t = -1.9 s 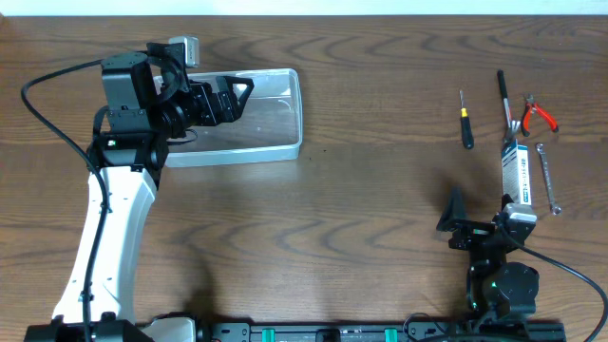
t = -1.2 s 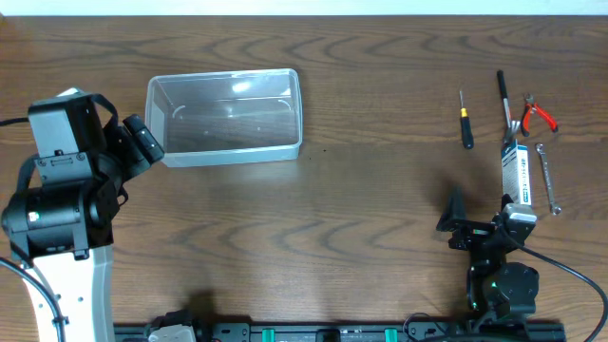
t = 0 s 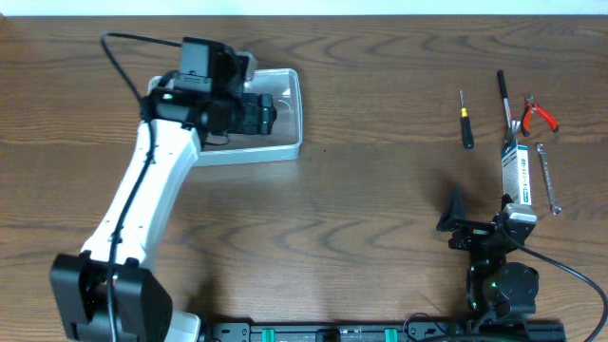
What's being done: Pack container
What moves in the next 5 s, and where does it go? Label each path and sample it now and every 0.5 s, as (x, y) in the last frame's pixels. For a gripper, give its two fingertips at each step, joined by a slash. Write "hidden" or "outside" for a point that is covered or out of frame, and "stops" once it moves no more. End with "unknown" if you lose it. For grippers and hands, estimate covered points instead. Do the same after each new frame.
clear plastic container: (225, 117) (225, 117) (225, 117) (225, 117) (225, 117) (225, 117) (225, 117) (225, 117) (229, 117) (234, 118) (243, 120)
robot's left gripper: (241, 114)/(275, 114) (259, 110)/(286, 109) (272, 122)/(293, 120) (282, 121)/(299, 120) (296, 124)/(310, 124) (297, 132)/(309, 132) (299, 132)/(307, 132) (301, 132)/(305, 132) (303, 131)/(305, 131) (314, 132)/(316, 133) (320, 126)/(322, 126)

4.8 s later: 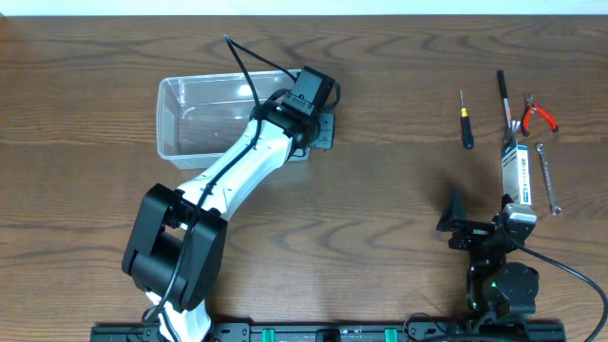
clear plastic container: (237, 119) (251, 121) (266, 123) (281, 125) (290, 128) stops
robot's left gripper: (316, 130)/(318, 130) (322, 126)/(324, 126) (341, 133)/(344, 133) (363, 138)/(365, 139) (380, 146)/(382, 146) (392, 145)/(394, 146) (301, 97)/(302, 97) (207, 99)/(208, 99) (188, 105)/(188, 105) (190, 116)/(191, 115) (199, 120)/(200, 120)

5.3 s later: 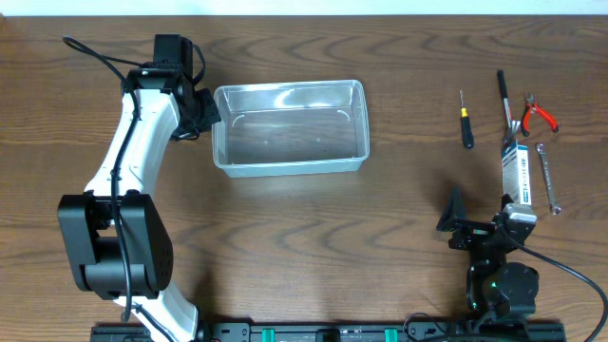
clear plastic container: (291, 128) (295, 128) (319, 127) (323, 127) stops
robot's left gripper: (201, 125)/(202, 125) (214, 130)/(215, 130) (241, 129)/(241, 128) (247, 125)/(247, 125) (253, 123)/(254, 123) (182, 91)/(205, 84) (99, 110)/(154, 91) stops
robot's right gripper: (455, 188)/(503, 195) (455, 188)/(503, 195) (455, 188)/(503, 195) (455, 188)/(503, 195) (455, 188)/(503, 195) (455, 188)/(503, 195) (455, 188)/(503, 195) (455, 188)/(503, 195) (460, 178)/(511, 182) (486, 132)/(551, 134) (468, 69)/(532, 66)

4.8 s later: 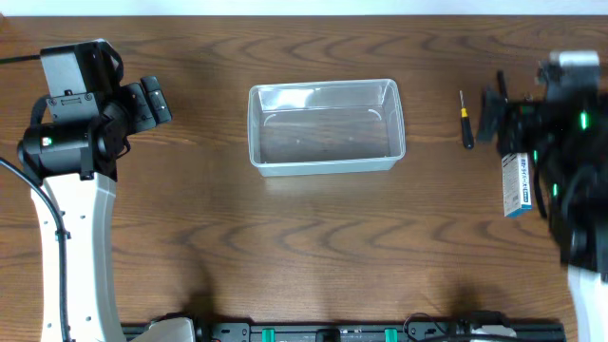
robot's right gripper: (484, 83)/(552, 81) (457, 78)/(516, 73) (458, 89)/(512, 85) (475, 108)/(521, 110) (461, 121)/(499, 122) (453, 126)/(488, 125) (446, 133)/(479, 132) (444, 130)/(481, 128) (448, 75)/(471, 72) (391, 76)/(409, 74) (393, 83)/(405, 83)

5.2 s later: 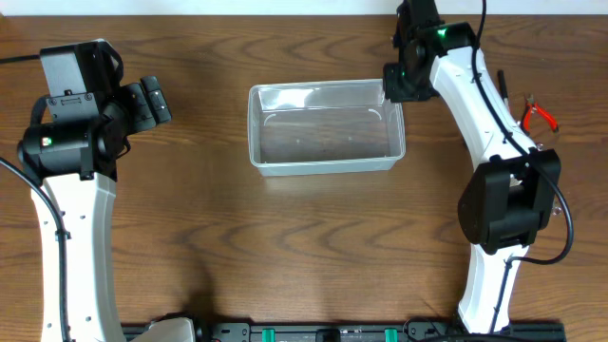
clear plastic container: (327, 127) (327, 125) (341, 118) (353, 118) (361, 119) stops
robot's right gripper: (394, 97)/(404, 97) (399, 109)/(399, 109) (412, 108)/(412, 108) (432, 107)/(432, 107) (415, 108)/(459, 106) (417, 93)/(461, 93) (475, 78)/(522, 86) (487, 78)/(507, 81) (472, 116)/(486, 117) (463, 134)/(478, 134) (465, 137)/(471, 137)

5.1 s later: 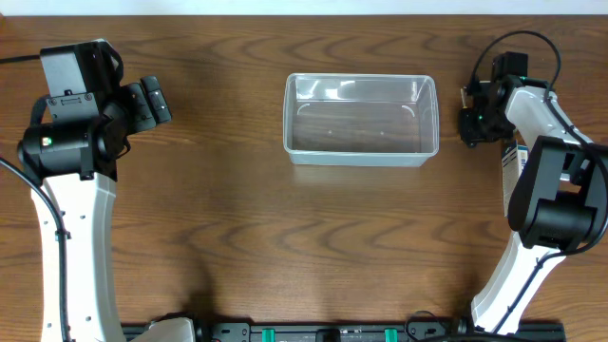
black and yellow screwdriver: (467, 120) (470, 111) (461, 51) (379, 73) (339, 114) (344, 136) (346, 141) (348, 146) stops
robot's right gripper: (466, 136)/(470, 136) (470, 122)/(475, 122) (472, 64)/(478, 63) (379, 100)/(384, 97) (354, 130)/(357, 126) (356, 153)/(359, 149) (349, 158)/(364, 142) (368, 86)/(396, 70) (484, 67)/(510, 70) (495, 109)/(527, 115) (502, 119)/(533, 123)

